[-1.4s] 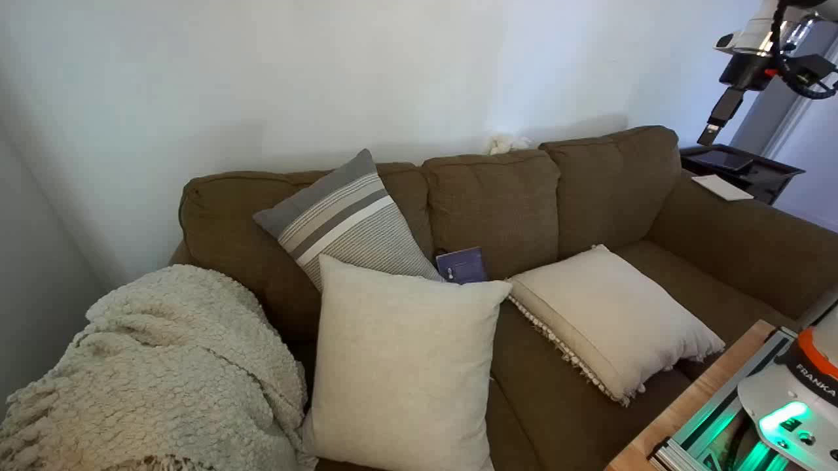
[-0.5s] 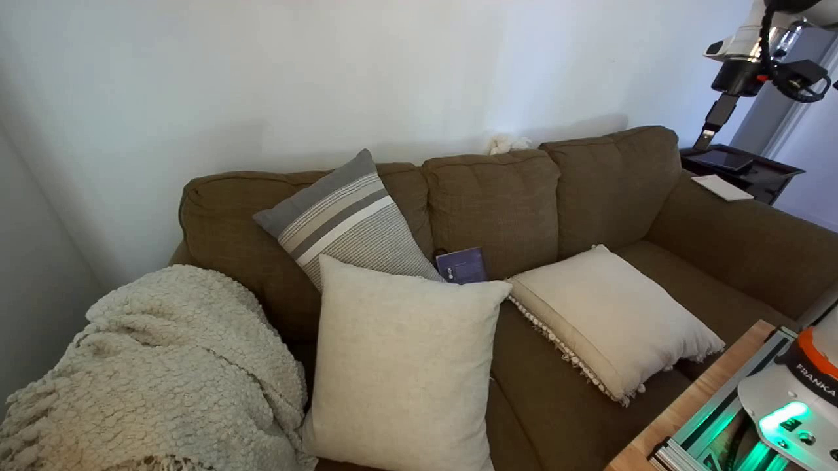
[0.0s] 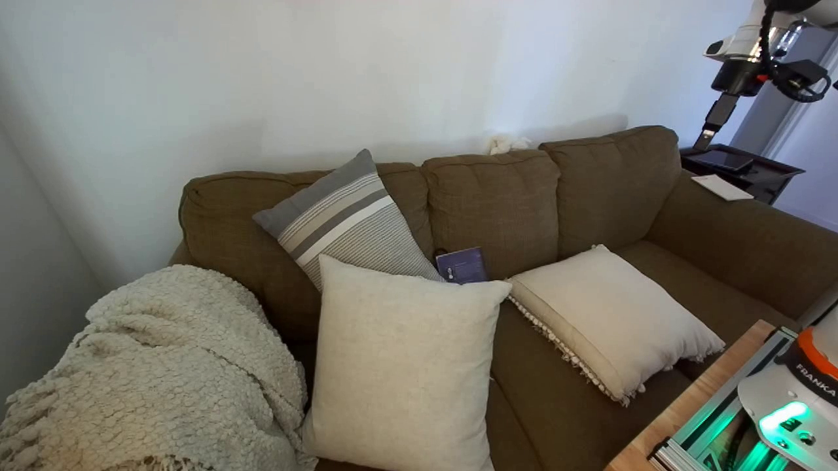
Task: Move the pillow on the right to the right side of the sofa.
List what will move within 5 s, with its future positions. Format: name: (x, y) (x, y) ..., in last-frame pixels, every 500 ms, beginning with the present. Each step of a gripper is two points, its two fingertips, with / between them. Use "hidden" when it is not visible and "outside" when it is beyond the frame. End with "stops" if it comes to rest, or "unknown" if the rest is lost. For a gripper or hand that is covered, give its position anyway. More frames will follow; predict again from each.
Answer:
gripper: (700, 149)/(700, 151) (661, 166)/(656, 171) (612, 205)/(608, 212) (601, 211)/(600, 217) (572, 217)/(559, 225) (556, 259)/(535, 267) (554, 262)/(533, 270) (551, 274)/(531, 290) (555, 283)/(531, 298) (562, 284)/(537, 300) (557, 296)/(537, 316)

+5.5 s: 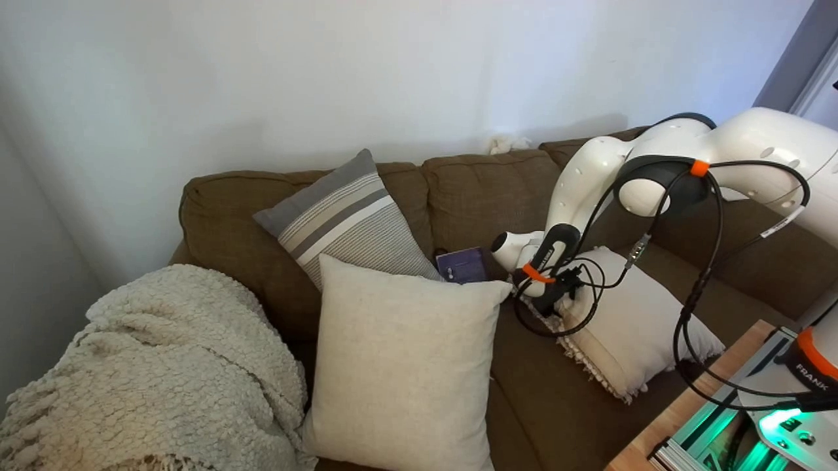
cream pillow with tassels: (617, 318) (616, 318) (615, 318) (615, 318) (615, 318) (616, 318) (618, 318) (619, 318) (620, 318) (625, 316) (633, 309)
gripper: (579, 300)/(562, 315) (550, 297)/(544, 302) (526, 287)/(525, 287) (556, 287)/(543, 300) (559, 285)/(540, 306) (553, 282)/(534, 302) (558, 292)/(539, 310) (557, 293)/(548, 300) (555, 293)/(554, 293) (563, 285)/(561, 286) (583, 271)/(581, 271)

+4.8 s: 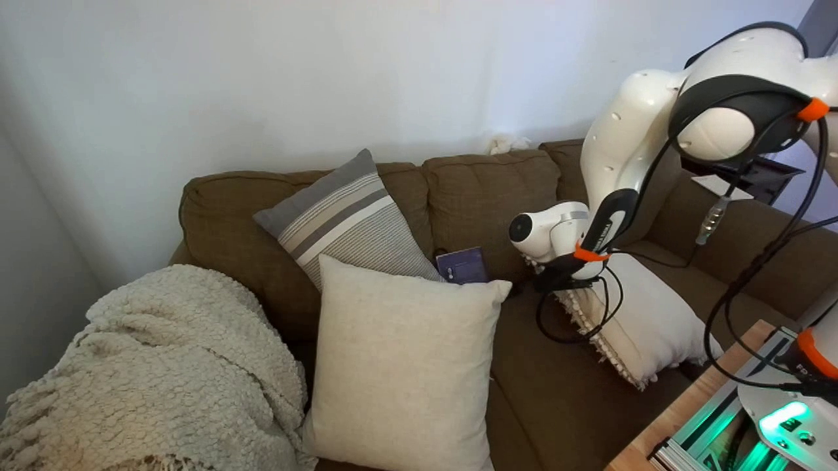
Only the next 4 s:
cream pillow with tassels: (630, 314) (638, 303) (646, 291) (662, 271) (682, 245) (703, 219) (705, 246) (706, 277) (707, 300)
gripper: (580, 272)/(578, 272) (588, 269)/(586, 268) (631, 247)/(629, 246) (639, 238)/(637, 237) (697, 200)/(696, 199) (756, 156)/(755, 155) (726, 173)/(718, 162) (663, 230)/(641, 213) (637, 250)/(612, 234)

